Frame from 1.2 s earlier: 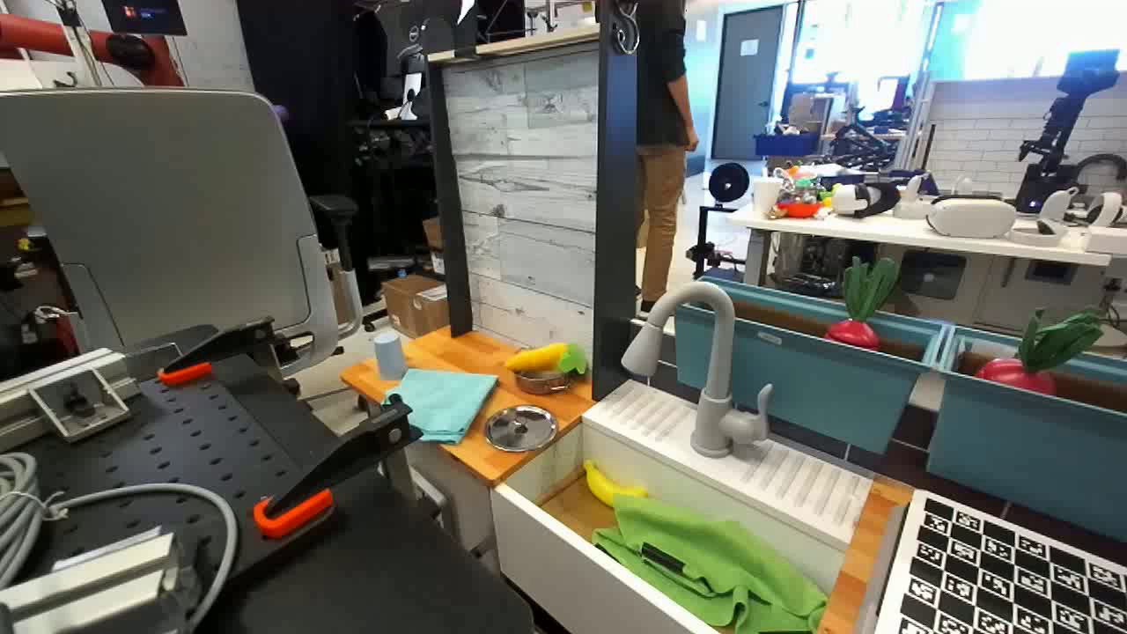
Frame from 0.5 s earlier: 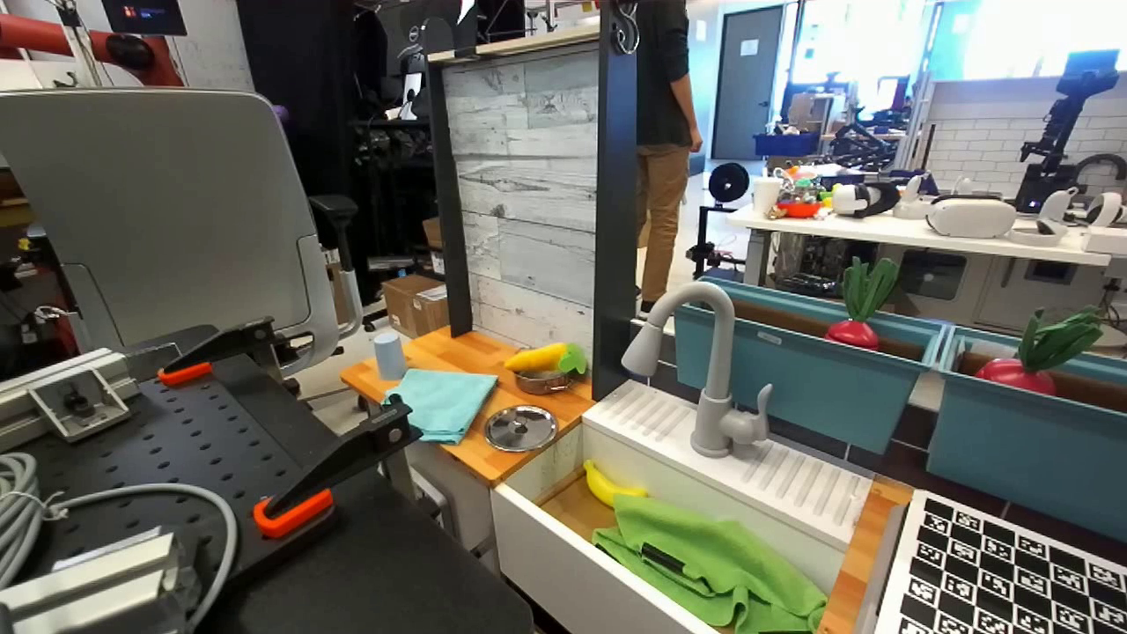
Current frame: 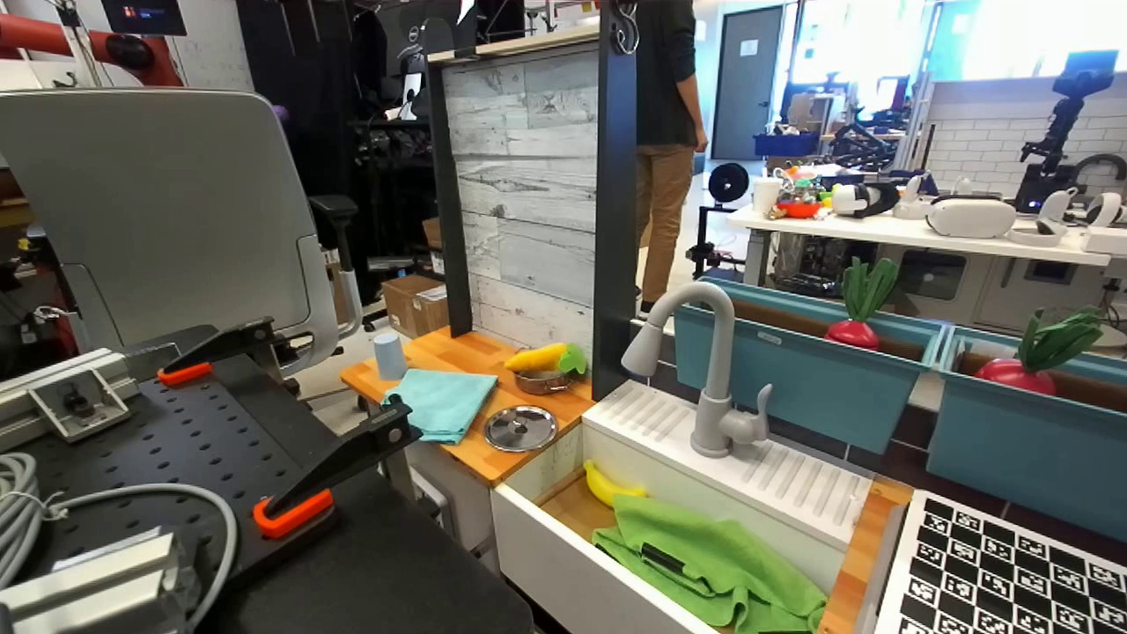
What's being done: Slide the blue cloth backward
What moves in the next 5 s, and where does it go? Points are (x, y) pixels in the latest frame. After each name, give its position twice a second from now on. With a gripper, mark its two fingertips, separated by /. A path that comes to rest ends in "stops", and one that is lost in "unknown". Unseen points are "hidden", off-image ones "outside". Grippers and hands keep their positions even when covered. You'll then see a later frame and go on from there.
light blue cloth: (440, 402) (440, 402) (440, 402) (440, 402) (440, 402) (440, 402) (443, 398) (448, 389) (450, 380) (452, 372) (454, 369)
gripper: (335, 36)/(311, 52) (378, 167)/(350, 165) (412, 257)/(381, 243) (428, 334)/(397, 314) (437, 387)/(408, 366) (449, 410)/(425, 391) (453, 408)/(429, 392) (460, 397)/(436, 382) (462, 384)/(438, 370) (464, 377)/(439, 364) (469, 369)/(444, 357)

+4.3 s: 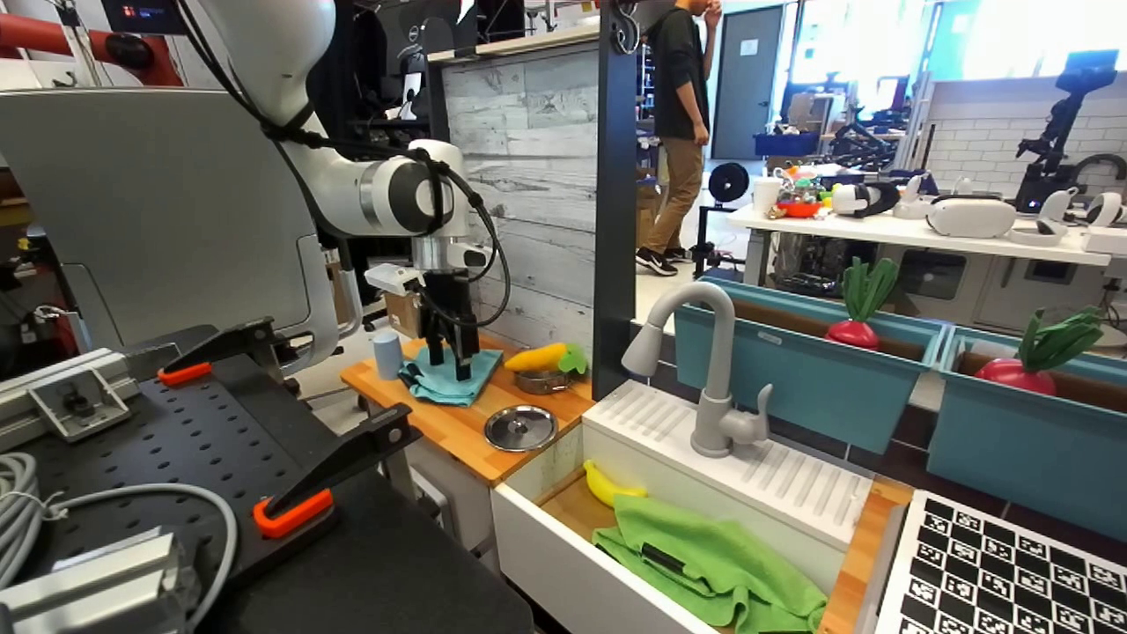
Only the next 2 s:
gripper: (463, 379)/(439, 366) (468, 373)/(443, 360) (468, 365)/(442, 353) (462, 362)/(434, 353) (453, 333)/(421, 328)

